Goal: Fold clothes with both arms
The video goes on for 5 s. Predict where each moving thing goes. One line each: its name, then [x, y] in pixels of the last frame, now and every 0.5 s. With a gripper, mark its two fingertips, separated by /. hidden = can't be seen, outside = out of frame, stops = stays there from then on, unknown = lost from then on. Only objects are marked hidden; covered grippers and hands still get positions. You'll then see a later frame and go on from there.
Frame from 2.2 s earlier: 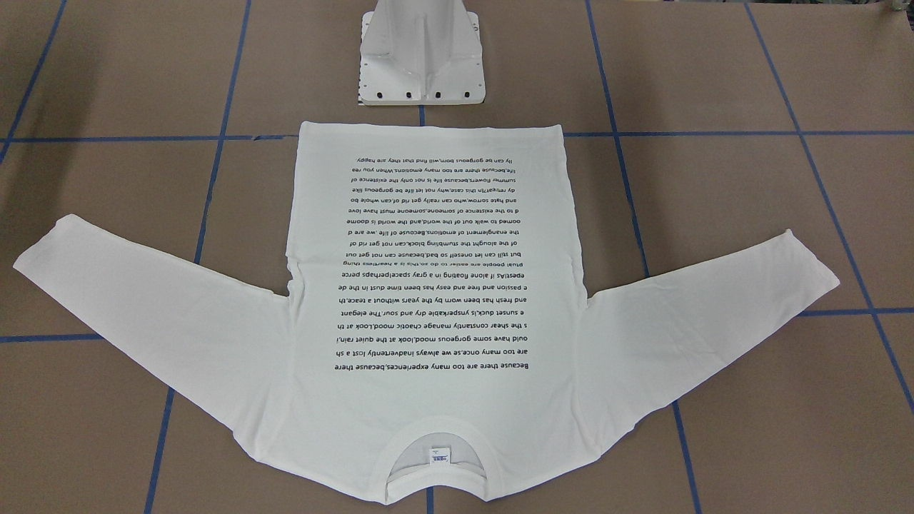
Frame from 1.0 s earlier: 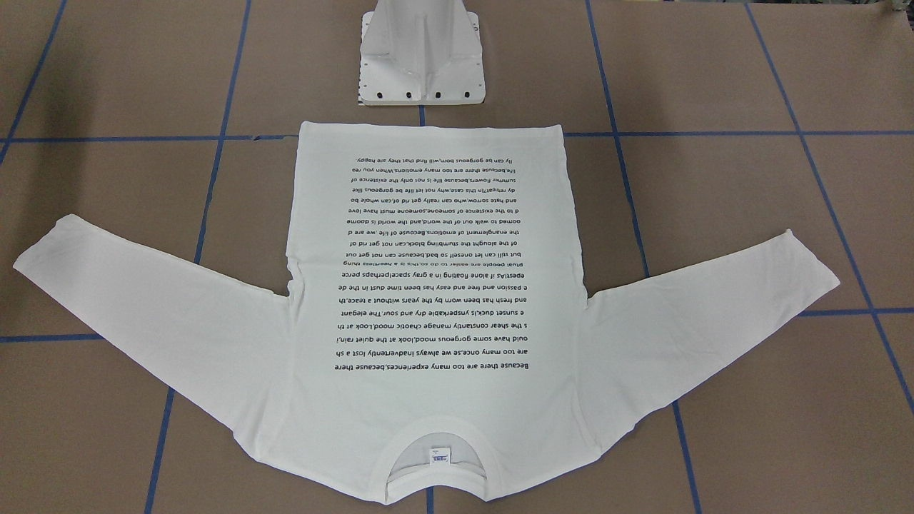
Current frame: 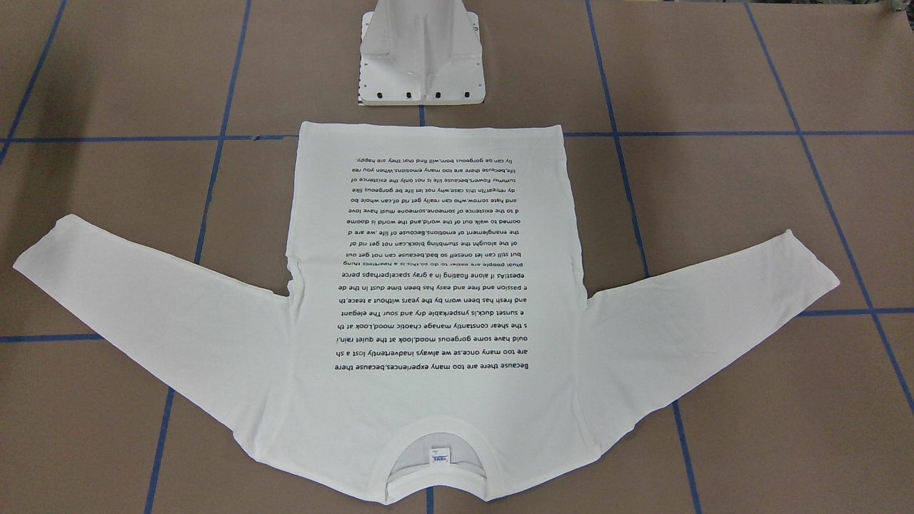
white long-sleeved shirt with black text: [430, 314] [430, 314] [430, 314] [430, 314] [429, 314] [428, 313] [427, 313] [426, 313] [433, 313] [454, 314] [470, 315]
robot's right gripper: outside outside [26, 265]/outside [36, 267]/outside [46, 264]/[9, 268] [46, 261]/[12, 265] [33, 263]/[31, 264] [20, 262]/[19, 262] [45, 265]/[44, 265] [185, 281]/[184, 280] [401, 299]/[400, 299]

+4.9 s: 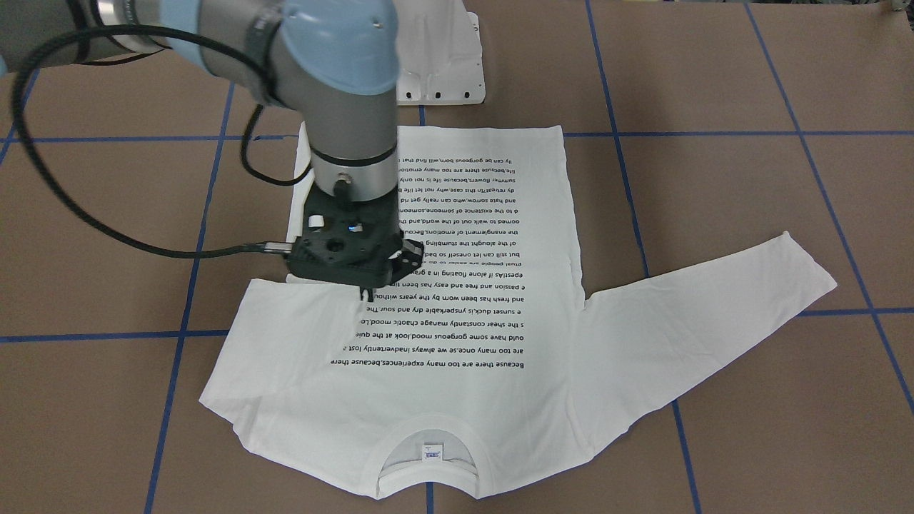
robot's left gripper: outside outside outside outside outside outside outside/[869, 173] [863, 234]/[811, 210] [828, 251]/[781, 225] [818, 254]/[774, 230] [807, 253]/[776, 234]
robot's right gripper: [369, 297]/[368, 297] [516, 301]/[515, 301] [580, 300]/[554, 296] [599, 310]/[530, 299] [448, 355]/[372, 352] [207, 339]/[128, 354] [17, 289]/outside outside outside stops

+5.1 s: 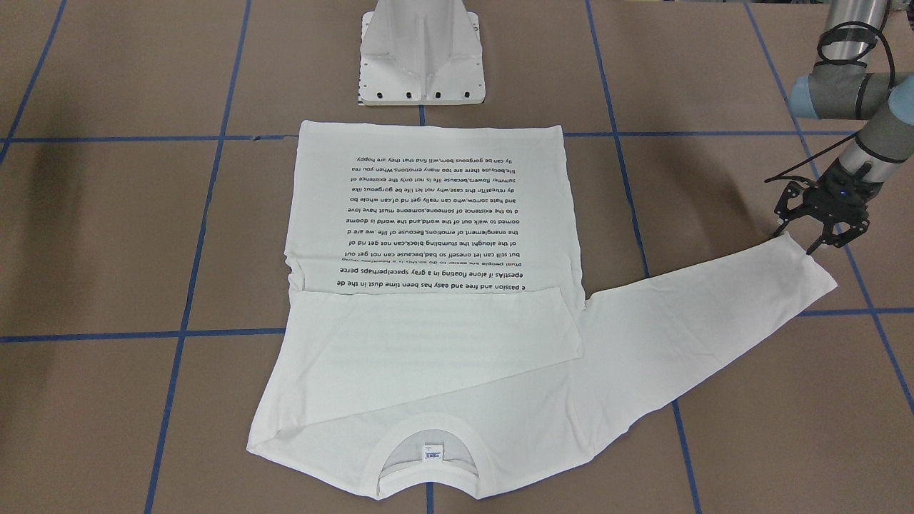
white long-sleeved shirt with black text: [478, 314] [480, 315] [483, 315] [478, 315] [454, 315] [437, 314] stops
robot's left gripper: [807, 253]/[776, 235] [790, 245]/[787, 242] [797, 248]/[796, 248] [812, 272]/[810, 271] [738, 301]/[737, 300] [528, 294]/[527, 293] [388, 274]/[386, 274] [325, 252]/[318, 249] [350, 241]/[305, 221] [472, 247]/[417, 221] [581, 228]/[524, 200]
robot's right gripper: outside outside outside outside outside outside outside outside outside [41, 277]/outside [243, 288]/[177, 295]

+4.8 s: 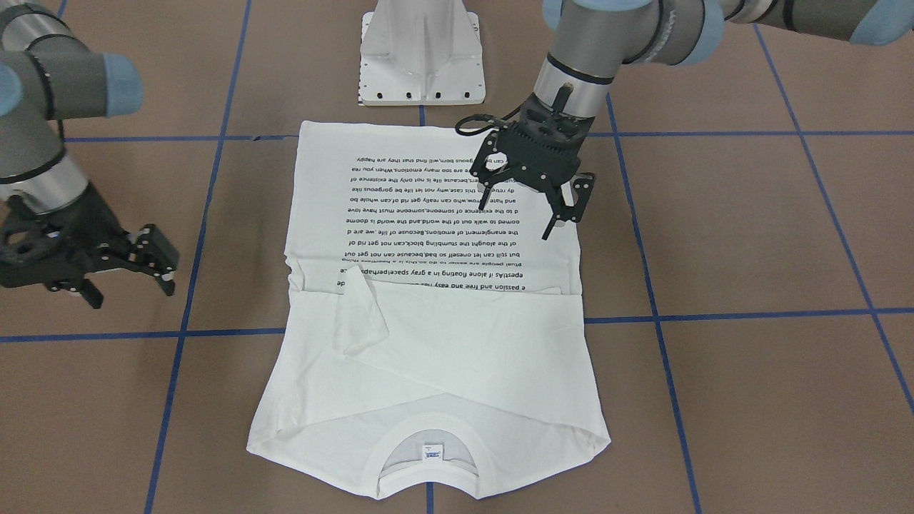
robot's left gripper: [542, 236]/[485, 208] [620, 227]/[562, 199] [633, 227]/[575, 200] [634, 227]/[576, 201] [634, 227]/[576, 201] [632, 227]/[574, 200] [630, 226]/[573, 200] [626, 214]/[568, 189] [601, 170]/[549, 149] [569, 141]/[525, 127] [567, 136]/[527, 127]
robot's right gripper: [167, 291]/[100, 304] [317, 281]/[255, 286] [384, 284]/[331, 289] [386, 283]/[339, 288] [372, 287]/[326, 292] [342, 296]/[296, 300] [271, 311]/[218, 314] [294, 243]/[230, 247] [313, 163]/[258, 168] [308, 128]/[258, 132] [309, 122]/[259, 126]

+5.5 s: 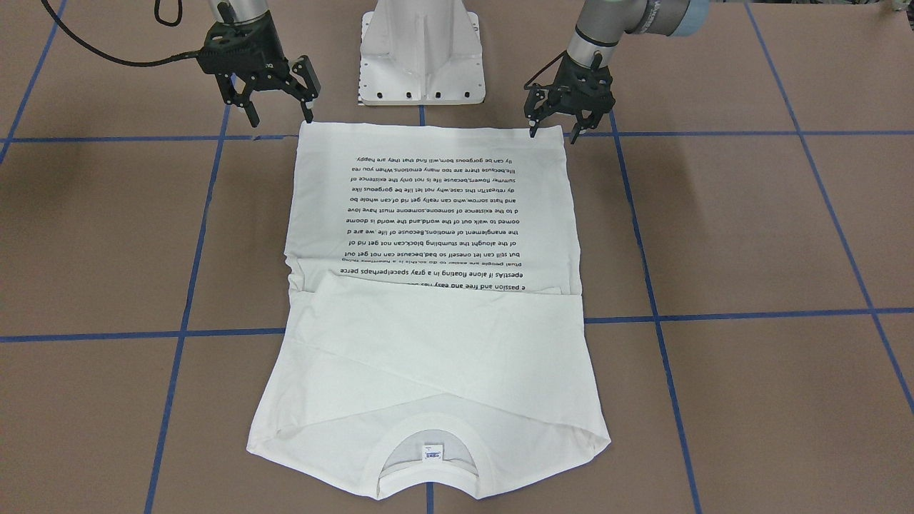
robot's left gripper: [569, 143]/[532, 136] [566, 140]/[532, 134] [562, 137]/[532, 132] [561, 137]/[533, 132] [549, 137]/[542, 135] [539, 127]/[538, 127] [534, 123]/[533, 123] stops
robot's right gripper: [309, 123]/[259, 127] [310, 124]/[260, 128] [310, 125]/[261, 128] [311, 124]/[262, 128] [312, 127]/[263, 130] [321, 118]/[275, 122] [317, 119]/[277, 118] [319, 124]/[286, 123] [321, 128]/[292, 127] stops

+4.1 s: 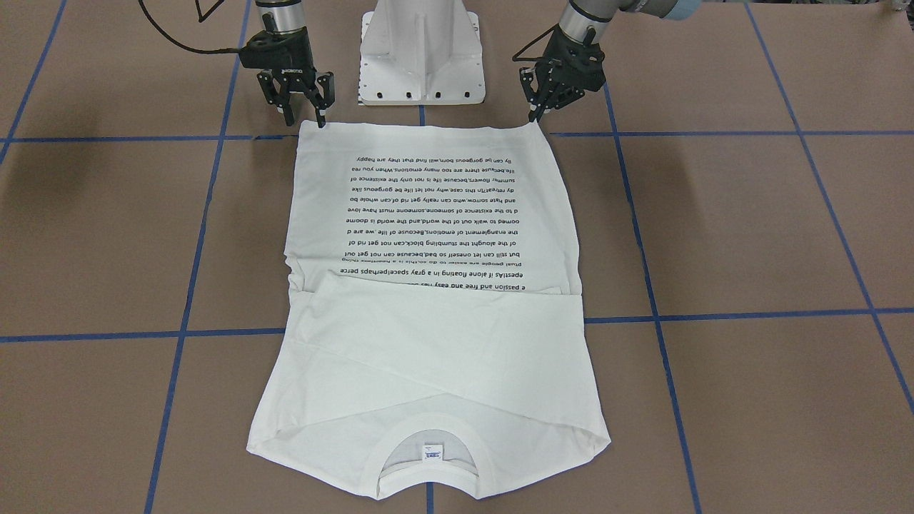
white long-sleeved shirt with black text: [431, 314] [431, 314] [431, 314] [431, 314] [432, 278] [432, 242] [433, 225] [435, 264] [437, 300] [443, 307] [448, 314]
robot's left gripper: [533, 122]/[531, 122] [532, 122]/[531, 121] [532, 121]/[531, 121] [531, 120]/[530, 120] [530, 102]/[529, 101] [550, 26]/[549, 25] [560, 29]/[558, 29] [602, 114]/[600, 113] [616, 219]/[614, 219] [620, 333]/[618, 333] [610, 354]/[608, 353]
robot's right gripper: [322, 129]/[293, 127] [323, 128]/[300, 127] [319, 130]/[296, 128] [313, 130]/[305, 129] [303, 118]/[302, 118] [268, 48]/[267, 48] [257, 49]/[255, 48] [240, 114]/[238, 114] [245, 214]/[243, 213] [283, 312]/[281, 311] [296, 362]/[294, 361]

